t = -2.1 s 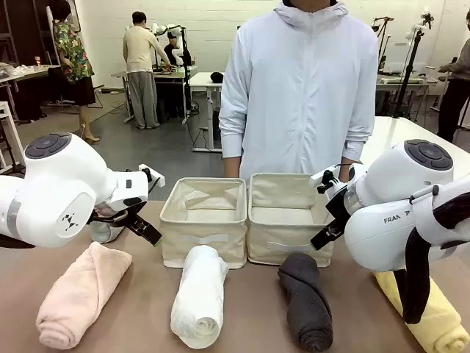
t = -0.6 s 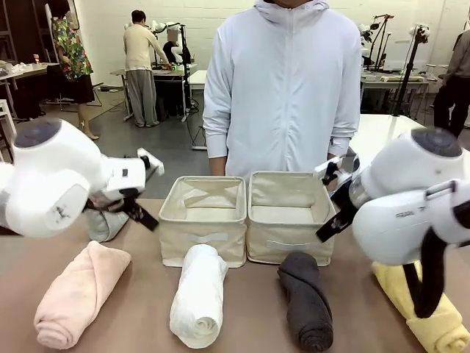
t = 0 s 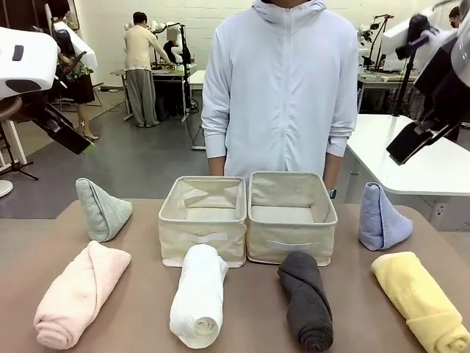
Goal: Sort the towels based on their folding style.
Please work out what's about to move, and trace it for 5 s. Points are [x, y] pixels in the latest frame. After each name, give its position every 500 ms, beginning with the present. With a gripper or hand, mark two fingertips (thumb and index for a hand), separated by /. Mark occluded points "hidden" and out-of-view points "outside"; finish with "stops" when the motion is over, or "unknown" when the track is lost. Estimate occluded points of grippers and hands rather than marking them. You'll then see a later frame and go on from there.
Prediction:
pink rolled towel: [83, 295] [83, 295] [83, 295] [83, 295] [83, 295] [83, 295] [84, 288] [86, 269] [111, 231] [221, 142] [287, 158]
hand on the left: [222, 199]/[218, 210] [222, 199]/[218, 210] [222, 199]/[218, 210] [225, 194]/[221, 205] [234, 167]/[231, 178] [184, 193]/[163, 203] [121, 263]/[66, 270] [119, 254]/[65, 257] [134, 222]/[86, 231] [218, 129]/[198, 163] [288, 153]/[286, 165]
hand on the right: [320, 209]/[322, 222] [319, 208]/[321, 221] [318, 208]/[320, 221] [318, 208]/[320, 222] [317, 209]/[320, 222] [313, 207]/[315, 220] [308, 203]/[310, 216] [307, 204]/[309, 217] [308, 205]/[311, 219] [319, 209]/[322, 223] [329, 212]/[332, 225]
robot's left gripper: [91, 154]/[62, 126] [91, 156]/[61, 127] [52, 132]/[51, 121] outside outside outside outside outside outside [24, 140]/[26, 125] [68, 175]/[44, 163]
robot's right gripper: [415, 129]/[374, 157] [418, 131]/[377, 159] [446, 120]/[430, 123] outside outside outside outside stops

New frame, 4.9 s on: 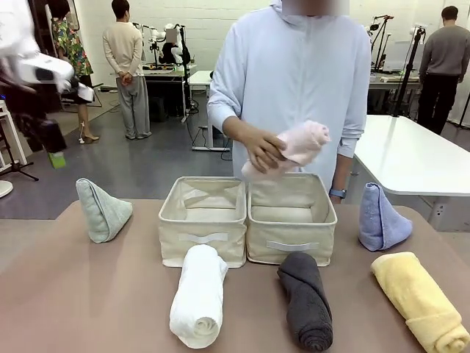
pink rolled towel: [286, 152] [289, 181] [288, 196] [287, 207] stops
green triangular folded towel: [103, 212] [103, 212] [103, 212] [103, 212] [103, 212] [102, 212] [92, 205] [66, 187] [37, 171] [44, 163] [48, 174]
hand on the left: [285, 146]/[284, 160] [300, 180]/[292, 188] [295, 199]/[285, 207] [297, 216]/[289, 222] [267, 203]/[260, 212] [237, 190]/[231, 201] [213, 197]/[208, 209] [210, 197]/[206, 209] [225, 182]/[221, 195] [265, 187]/[263, 202] [306, 241]/[293, 268]
hand on the right: [328, 211]/[330, 224] [333, 213]/[336, 227] [326, 212]/[329, 225] [321, 210]/[323, 224] [316, 209]/[318, 222] [310, 208]/[313, 221] [306, 206]/[308, 219] [305, 204]/[307, 218] [310, 205]/[312, 218] [317, 206]/[319, 219] [319, 203]/[321, 216]
robot's left gripper: [58, 169]/[38, 155] [87, 177]/[59, 169] [87, 178]/[59, 169] [96, 188]/[66, 180] [94, 197]/[66, 191] [92, 197]/[72, 193] [83, 199]/[78, 197] [66, 182]/[61, 181] outside outside [52, 147]/[54, 144]

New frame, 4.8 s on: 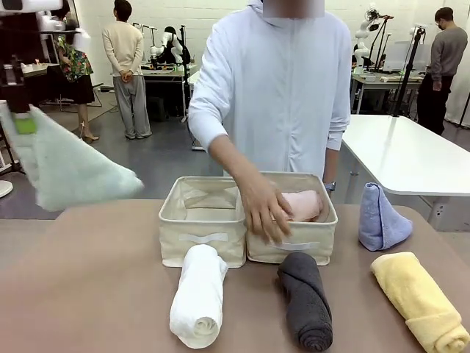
dark gray rolled towel: [306, 302] [306, 302] [319, 267] [306, 218] [295, 184] [289, 203] [289, 209] [289, 215] [289, 218] stops
green triangular folded towel: [70, 162] [13, 193] [7, 213] [90, 181] [163, 159] [192, 175] [192, 192] [192, 208] [188, 212] stops
hand on the left: [292, 215]/[289, 235] [327, 279]/[299, 317] [317, 240]/[308, 278] [309, 203]/[303, 227] [301, 180]/[297, 190] [297, 203]/[291, 212] [299, 212]/[290, 218] [301, 221]/[289, 225] [300, 222]/[288, 228] [301, 213]/[291, 223] [280, 176]/[273, 184]
robot's left gripper: [34, 137]/[34, 134] outside outside [22, 135]/[24, 132] [143, 125]/[144, 121] [170, 143]/[171, 140] [176, 163]/[177, 160] [178, 188]/[178, 186] [173, 200]/[174, 193] [175, 201]/[175, 191] [175, 200]/[176, 186]

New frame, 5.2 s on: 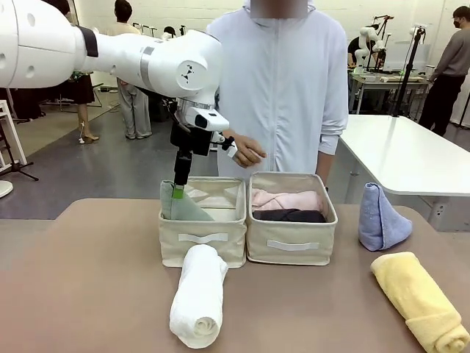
yellow rolled towel: [420, 304] [420, 304] [420, 304] [420, 304] [420, 304] [420, 304] [420, 304] [421, 305] [416, 284] [376, 202] [319, 187]
hand on the left: [265, 155]/[260, 162] [226, 186]/[221, 195] [209, 199]/[204, 210] [208, 199]/[204, 210] [212, 197]/[208, 209] [218, 194]/[214, 206] [224, 191]/[220, 203] [228, 188]/[224, 199] [227, 189]/[222, 200] [224, 191]/[220, 203] [224, 193]/[220, 205]
hand on the right: [312, 208]/[315, 221] [307, 205]/[309, 218] [305, 204]/[307, 217] [306, 204]/[309, 217] [323, 220]/[336, 235] [350, 248]/[382, 264] [378, 276]/[428, 293] [396, 303]/[457, 323] [400, 285]/[458, 303] [366, 187]/[406, 202] [311, 158]/[326, 184]
robot's left gripper: [175, 198]/[177, 184] [109, 132]/[127, 121] [36, 143]/[69, 136] [20, 128]/[45, 121] stops
robot's right gripper: outside outside outside outside outside outside [457, 169]/[440, 173] outside outside outside outside

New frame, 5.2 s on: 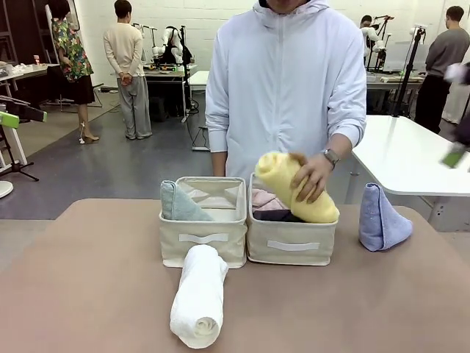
yellow rolled towel: [296, 189] [290, 207] [288, 218] [288, 223] stops
hand on the left: [225, 193]/[220, 205] [223, 194]/[219, 206] [222, 194]/[217, 206] [220, 195]/[215, 207] [216, 196]/[212, 208] [213, 197]/[209, 209] [211, 198]/[206, 210] [208, 199]/[204, 210] [212, 195]/[208, 206] [242, 167]/[239, 176] [237, 255]/[202, 267]
hand on the right: [289, 155]/[292, 187] [274, 196]/[284, 214] [273, 223]/[285, 231] [275, 217]/[287, 225] [280, 179]/[287, 190] [291, 189]/[296, 201] [301, 199]/[305, 212] [309, 207]/[311, 220] [310, 206]/[312, 219] [317, 209]/[319, 222] [322, 206]/[325, 219]
robot's right gripper: [446, 168]/[417, 161] [417, 169]/[385, 163] [414, 174]/[382, 169] [390, 166]/[353, 156] [373, 173]/[335, 160] [376, 189]/[338, 180] [376, 187]/[338, 177] [377, 184]/[342, 175] [373, 190]/[340, 181] [358, 198]/[349, 196] [357, 196]/[357, 195]

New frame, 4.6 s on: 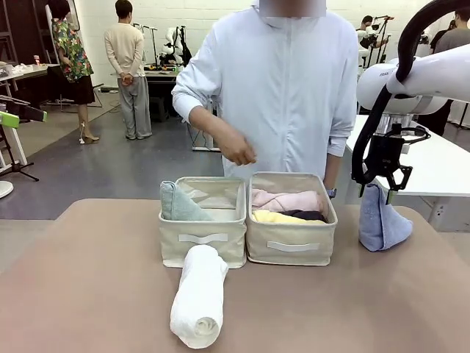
white rolled towel: [199, 296] [199, 296] [215, 267] [238, 225] [262, 184] [277, 183] [289, 187] [289, 191] stops
blue triangular folded towel: [383, 220] [384, 221] [423, 203] [445, 184] [430, 168] [371, 150] hidden [463, 175] [441, 165] [413, 154] [420, 162]
hand on the left: [255, 154]/[253, 162] [232, 280]/[189, 293] [240, 257]/[193, 268] [255, 214]/[211, 230] [271, 164]/[243, 193] [281, 162]/[265, 192] [300, 185]/[287, 199] [309, 198]/[299, 205] [295, 178]/[288, 185] [264, 157]/[258, 166] [219, 196]/[214, 207]
hand on the right: [319, 210]/[322, 223] [323, 205]/[326, 218] [324, 206]/[327, 219] [324, 207]/[326, 220] [323, 209]/[326, 222] [323, 209]/[326, 222] [324, 209]/[326, 222] [324, 208]/[327, 222] [322, 208]/[325, 221] [318, 208]/[321, 221] [311, 206]/[314, 219]
robot's right gripper: [355, 197]/[353, 197] [359, 196]/[356, 195] [381, 186]/[375, 186] [450, 135]/[440, 135] [443, 138]/[433, 137] [353, 114]/[345, 115] [460, 104]/[449, 104] outside outside/[466, 125] [437, 112]/[431, 117] [425, 108]/[420, 113]

